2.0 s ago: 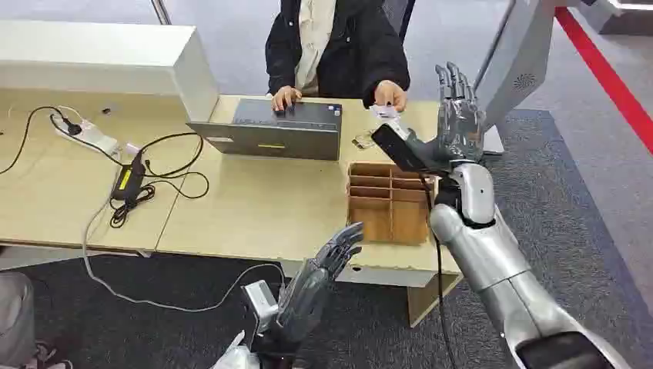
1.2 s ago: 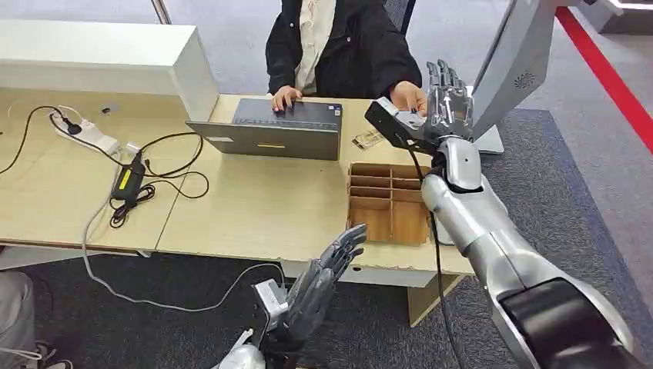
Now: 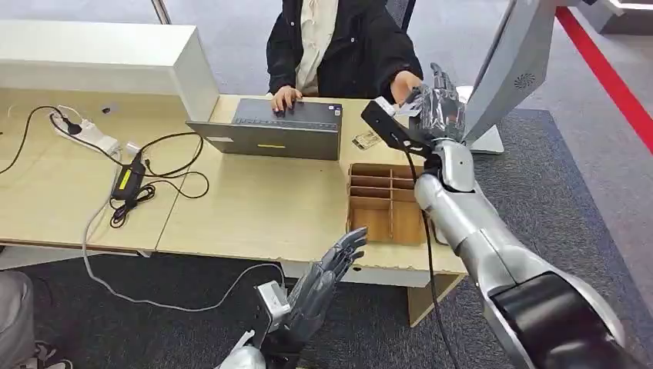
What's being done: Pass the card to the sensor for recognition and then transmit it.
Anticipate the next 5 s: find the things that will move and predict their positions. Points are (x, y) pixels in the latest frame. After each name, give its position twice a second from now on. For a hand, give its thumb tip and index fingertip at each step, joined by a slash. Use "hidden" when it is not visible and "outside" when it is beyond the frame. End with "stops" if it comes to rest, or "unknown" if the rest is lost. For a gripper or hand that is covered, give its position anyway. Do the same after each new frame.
white ID card: (410, 108) (413, 133) (496, 157) (510, 183) (472, 215) (460, 223) (459, 222) (465, 193) (467, 146) (444, 128) (431, 116)
left robot hand: (337, 251)/(367, 228) (332, 254)/(359, 232) (317, 259)/(345, 237) (313, 263)/(341, 241) (314, 263)/(342, 241) (315, 264)/(343, 243) (316, 264)/(344, 243) (316, 262)/(344, 240) (319, 258)/(348, 236) (329, 257)/(359, 235) (337, 256)/(368, 234)
right robot hand: (412, 110)/(410, 97) (416, 137)/(412, 121) (497, 165)/(491, 150) (511, 190)/(504, 176) (477, 221)/(474, 210) (469, 230)/(464, 221) (466, 228)/(461, 218) (472, 199)/(467, 186) (473, 151)/(466, 135) (449, 133)/(441, 116) (435, 121)/(428, 104)
human hand on the left: (301, 96)/(290, 108) (303, 97)/(291, 108) (300, 94)/(291, 102) (287, 93)/(280, 99) (278, 95)/(272, 99) outside outside outside outside outside outside
human hand on the right: (413, 91)/(420, 100) (435, 90)/(431, 106) (410, 118)/(414, 135) (390, 124)/(395, 136) (391, 125)/(393, 136) (392, 127)/(393, 136) (396, 127)/(394, 137) (397, 128)/(395, 137) (399, 114)/(400, 130) (401, 78)/(412, 113) (407, 71)/(423, 104)

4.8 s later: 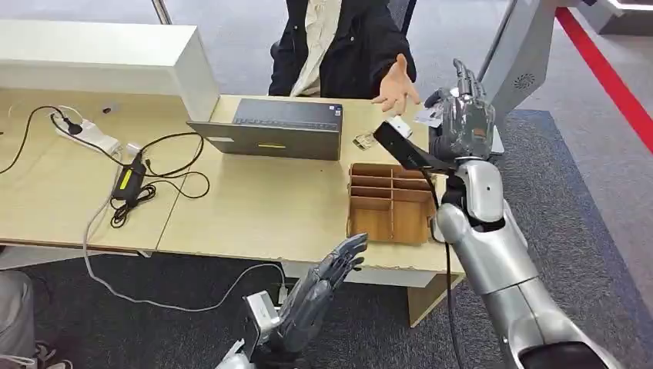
white ID card: (430, 116) (434, 115) (437, 114) hidden hidden hidden (360, 131) stops
left robot hand: (336, 256)/(366, 234) (340, 255)/(371, 234) (343, 255)/(375, 234) (344, 257)/(375, 236) (338, 255)/(368, 235) (333, 254)/(361, 233) (329, 253)/(355, 232) (330, 256)/(356, 235) (323, 253)/(351, 231) stops
right robot hand: (435, 121)/(425, 104) (435, 121)/(433, 105) (436, 121)/(439, 107) (435, 127)/(443, 110) (423, 145)/(430, 115) (411, 163)/(417, 120) (400, 183)/(408, 129) (396, 211)/(415, 150) (399, 203)/(419, 144) (405, 197)/(424, 141) (408, 196)/(429, 141)
human hand on the right: (402, 56)/(418, 102) (416, 92)/(429, 107) (427, 123)/(438, 112) (430, 130)/(442, 114) (407, 128)/(417, 120) (385, 126)/(391, 126) (364, 124)/(370, 132) (345, 121)/(360, 139) (348, 125)/(364, 140) (350, 130)/(367, 139) (352, 128)/(365, 137)

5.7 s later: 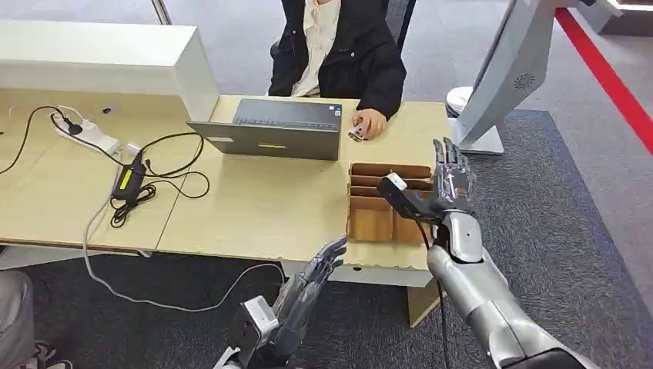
wooden desk organizer: (391, 203) (391, 203) (391, 203) (391, 203) (391, 203) (391, 203) (391, 203) (391, 203) (389, 210) stops
right robot hand: (413, 195)/(436, 141) (413, 192)/(435, 137) (414, 195)/(437, 144) (424, 198)/(444, 152) (419, 197)/(437, 150) (413, 197)/(431, 149) (410, 196)/(427, 151) (407, 196)/(423, 154) (408, 190)/(414, 173) (405, 187)/(402, 172) (415, 144)/(410, 133)

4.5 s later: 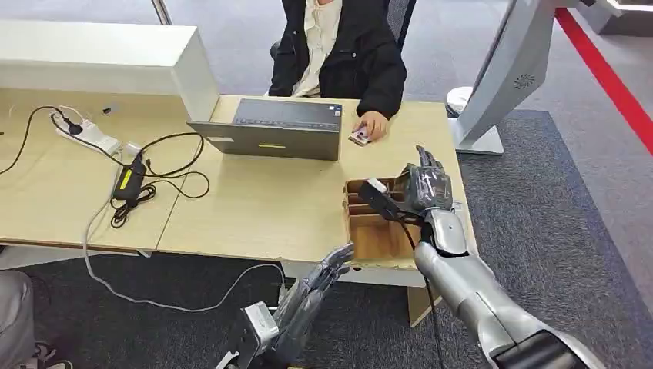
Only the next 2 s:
tan card: (407, 180) hidden hidden (411, 120) (406, 124)
left robot hand: (324, 264)/(353, 243) (328, 266)/(356, 246) (331, 262)/(360, 241) (335, 258)/(364, 236) (338, 259)/(369, 238)
right robot hand: (405, 187)/(402, 172) (415, 144)/(410, 133) (414, 136)/(410, 125) (413, 129)/(409, 117) (417, 142)/(423, 110)
human hand on the right: (354, 130)/(368, 136) (354, 112)/(372, 129) (377, 114)/(392, 125) (400, 115)/(411, 120) (402, 121)/(415, 124)

